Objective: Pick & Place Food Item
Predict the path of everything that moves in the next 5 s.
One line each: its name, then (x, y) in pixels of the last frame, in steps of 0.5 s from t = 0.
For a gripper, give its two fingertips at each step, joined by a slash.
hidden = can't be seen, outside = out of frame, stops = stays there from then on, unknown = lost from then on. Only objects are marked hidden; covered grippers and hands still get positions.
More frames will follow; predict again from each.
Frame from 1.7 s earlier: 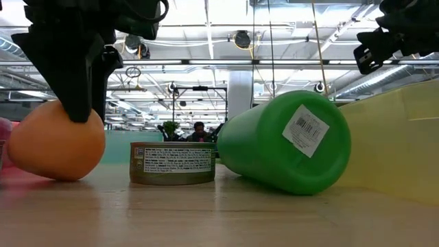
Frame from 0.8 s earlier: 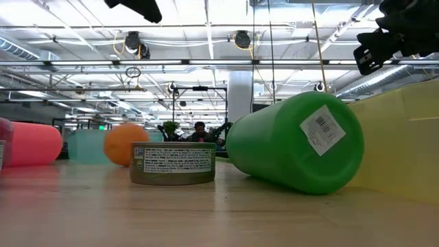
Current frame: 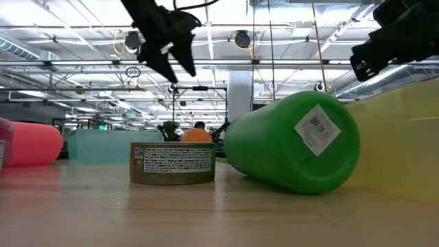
orange fruit: (197, 145) (204, 145) (211, 145) (196, 145) (199, 144) (197, 144) (209, 145) (208, 145) (255, 95) (286, 82) (288, 107)
green plastic bottle: (293, 143) (296, 143) (299, 143) (300, 143) (292, 143) (292, 143) (303, 143) (297, 143) stops
robot's left gripper: (179, 83)/(196, 76) (210, 122)/(224, 115) (232, 121)/(240, 109) (208, 124)/(224, 119) (204, 122)/(209, 111) (193, 136)/(203, 129) (193, 151)/(203, 154) (199, 142)/(206, 145) (241, 86)/(249, 81) (277, 98)/(287, 91) (278, 118)/(290, 112)
robot's right gripper: (367, 45)/(352, 57) (360, 52)/(347, 63) (360, 52)/(347, 63) (360, 52)/(347, 63) (359, 53)/(347, 64) (359, 53)/(346, 63) (357, 52)/(345, 63) stops

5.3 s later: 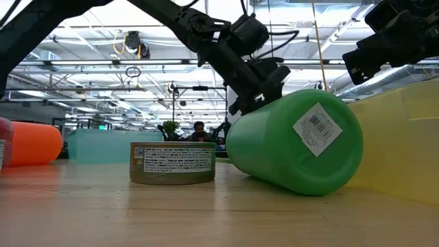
red bell pepper: (1, 143) (1, 143) (1, 143) (1, 143) (1, 143) (1, 143) (0, 144) (0, 144) (13, 142) (65, 142) (106, 143)
robot's left gripper: (276, 126)/(288, 121) (273, 131)/(292, 124) (243, 88)/(259, 75) (168, 45)/(182, 25) (2, 88)/(22, 76) outside/(20, 116) outside outside outside/(13, 140) (80, 135)/(105, 129) (97, 144)/(133, 133)

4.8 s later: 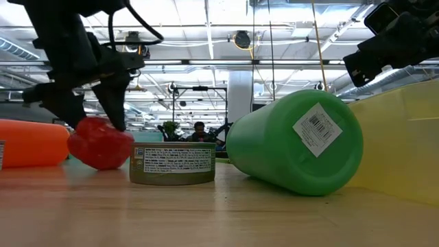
red bell pepper: (101, 143) (114, 143) (116, 145) (140, 129) (180, 99) (219, 70) (235, 58) (235, 58) (235, 58) (246, 52) (277, 62)
robot's left gripper: (93, 140)/(124, 132) (89, 158)/(127, 151) (89, 173)/(121, 173) (138, 133)/(154, 130) (220, 76)/(231, 68) (240, 80)/(250, 70) (240, 82)/(250, 71) (239, 83)/(250, 72) (239, 83)/(251, 69) (235, 77)/(251, 57) (233, 58)/(246, 36)
robot's right gripper: (357, 55)/(344, 66) (357, 55)/(344, 66) (355, 61)/(343, 72) (354, 61)/(342, 72) (318, 35)/(310, 46) (277, 35)/(268, 54) (251, 41)/(246, 53) (250, 49)/(248, 54) (249, 51)/(249, 51) (258, 43)/(257, 44) (285, 47)/(285, 47)

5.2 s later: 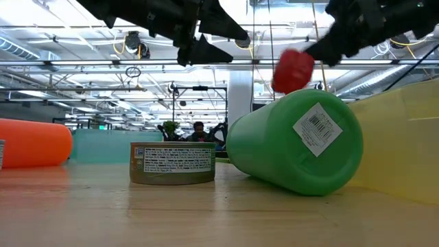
red bell pepper: (293, 72) (324, 102) hidden hidden hidden hidden hidden hidden hidden hidden hidden
robot's left gripper: (233, 58)/(247, 35) (234, 58)/(246, 36) (233, 59)/(246, 37) (233, 58)/(246, 38) (234, 58)/(246, 38) (233, 59)/(246, 38) (228, 71)/(240, 53) (125, 91)/(136, 69) outside outside outside
robot's right gripper: (299, 62)/(299, 63) (329, 88)/(329, 89) (344, 110)/(344, 110) (354, 120)/(354, 121) (357, 124)/(358, 126) (338, 103)/(339, 107) (312, 58)/(310, 63) (324, 34)/(318, 40) (324, 54)/(318, 59) stops

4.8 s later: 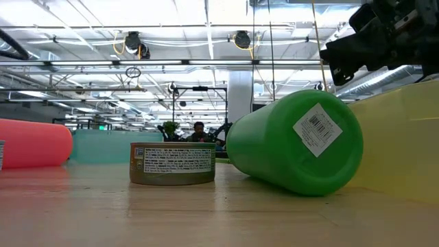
golden bread roll: hidden hidden hidden (79, 16) (202, 39) (232, 46) (237, 50) (237, 51) (240, 52) (271, 66) (300, 95)
robot's left gripper: outside outside outside (97, 51)/(108, 20) (224, 73)/(230, 58) (247, 77)/(252, 64) (247, 77)/(252, 66) (246, 78)/(252, 67) (245, 81)/(252, 65) (231, 56)/(236, 31) (232, 63)/(238, 41)
robot's right gripper: (324, 53)/(318, 59) (324, 51)/(318, 57) (323, 45)/(318, 51) (323, 45)/(317, 51) (318, 42)/(314, 47) (307, 28)/(296, 47) (256, 34)/(252, 59) (227, 33)/(224, 58) (227, 38)/(225, 54) (253, 42)/(250, 54) (294, 99)/(291, 103)

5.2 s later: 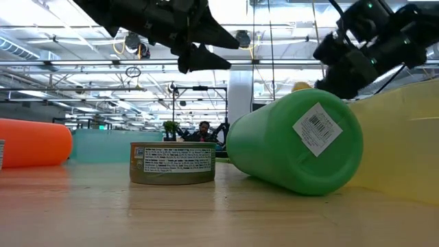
orange plastic bottle: (26, 143) (26, 143) (26, 143) (26, 143) (26, 143) (26, 143) (26, 143) (30, 141) (75, 96) (108, 90) (110, 96)
robot's left gripper: (231, 65)/(239, 45) (233, 62)/(240, 41) (233, 62)/(240, 41) (232, 65)/(241, 39) (109, 107)/(129, 94) (3, 104)/(34, 106) outside/(26, 143) outside/(31, 162) (102, 117)/(119, 99) (143, 83)/(160, 71) (95, 111)/(118, 107)
robot's right gripper: (300, 112)/(297, 115) (307, 120)/(303, 124) (304, 91)/(299, 102) (354, 5)/(320, 38) (353, 27)/(322, 58) (354, 33)/(322, 63) (352, 36)/(322, 66) stops

